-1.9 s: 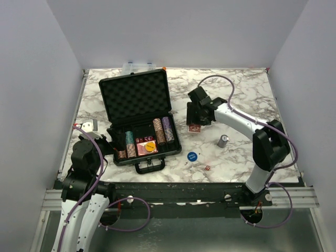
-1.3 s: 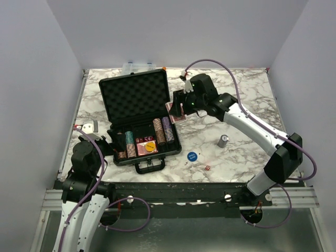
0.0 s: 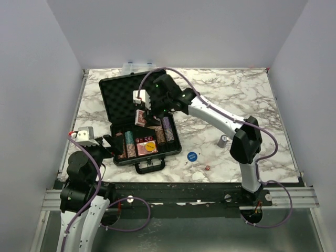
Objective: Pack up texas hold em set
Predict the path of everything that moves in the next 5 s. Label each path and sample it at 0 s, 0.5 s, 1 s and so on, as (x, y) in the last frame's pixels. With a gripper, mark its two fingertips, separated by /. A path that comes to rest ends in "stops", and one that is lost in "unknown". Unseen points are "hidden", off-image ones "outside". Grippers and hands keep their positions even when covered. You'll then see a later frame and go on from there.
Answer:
red card deck: (141, 118) hidden hidden hidden hidden hidden hidden hidden (143, 130) stops
robot's left gripper: (102, 137)/(121, 135) (102, 137)/(121, 135) (95, 138)/(114, 134) (84, 142)/(102, 133) stops
robot's right gripper: (144, 126)/(143, 114) (140, 132)/(139, 121) (140, 128)/(138, 116) (143, 133)/(140, 122) (144, 135)/(140, 125) (144, 135)/(140, 125) (145, 136)/(140, 120) (143, 125)/(142, 106) (134, 115)/(145, 105) (136, 120)/(137, 119) (140, 121)/(140, 121)

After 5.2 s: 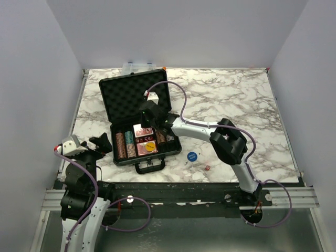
robot's left gripper: (85, 141)/(104, 133) (86, 141)/(104, 133) (86, 141)/(105, 133) (86, 141)/(105, 133) (87, 140)/(105, 133) (87, 140)/(106, 132) (88, 140)/(106, 132) (88, 140)/(107, 132) (92, 139)/(111, 133) (95, 138)/(114, 132) (95, 138)/(114, 132)
robot's right gripper: (141, 121)/(141, 121) (142, 122)/(142, 122) (142, 124)/(142, 124) (143, 126)/(143, 126) (143, 127)/(143, 127) (141, 117)/(142, 116) (158, 126)/(166, 124) (191, 124)/(210, 123) (213, 122)/(231, 126) (216, 132)/(230, 136) (216, 135)/(228, 139)

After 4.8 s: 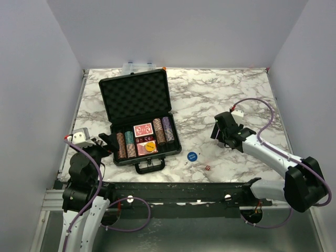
short purple chip stack: (223, 141) (222, 141) (219, 137) (216, 132) (210, 126) (191, 117) (168, 120) (147, 126) (140, 130) (139, 133) (140, 135)
robot's right gripper: (216, 134)/(229, 138) (219, 137)/(225, 139) (218, 137)/(225, 139) (216, 133)/(223, 135) (209, 122)/(216, 124) (189, 112)/(196, 114) (167, 116)/(173, 116) (145, 123)/(151, 124) (138, 129)/(144, 130) (138, 130)/(144, 132) (140, 131)/(145, 132)

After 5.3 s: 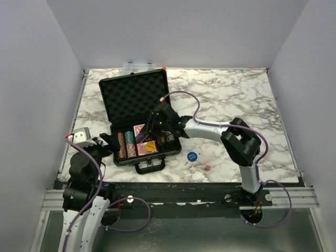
robot's right gripper: (141, 132)/(148, 134) (146, 136)/(157, 138) (148, 136)/(155, 137) (146, 137)/(152, 137) (146, 139)/(152, 140) (138, 138)/(153, 138) (133, 139)/(150, 135) (138, 142)/(153, 137) (139, 140)/(150, 137) (137, 136)/(148, 132) (138, 132)/(149, 129)

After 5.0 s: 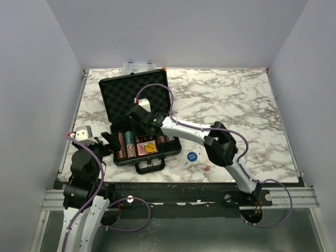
robot's right gripper: (138, 132)/(149, 129) (135, 131)/(146, 129) (138, 134)/(150, 132) (140, 137)/(154, 135) (141, 138)/(158, 135) (161, 139)/(178, 137) (186, 148)/(200, 150) (197, 157)/(213, 164) (201, 162)/(211, 167) (202, 164)/(209, 167) (206, 166)/(208, 167)

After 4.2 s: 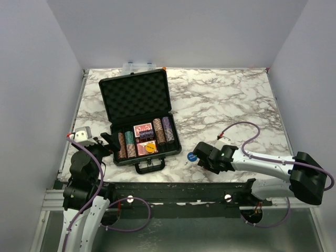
robot's right gripper: (201, 163)/(210, 167) (203, 165)/(210, 167) (206, 166)/(208, 167) (200, 152)/(202, 153) (182, 128)/(185, 129) (161, 121)/(163, 121) (153, 130)/(155, 130) (157, 140)/(159, 140) (160, 144)/(162, 144) (160, 146)/(162, 146) (161, 147)/(163, 146)

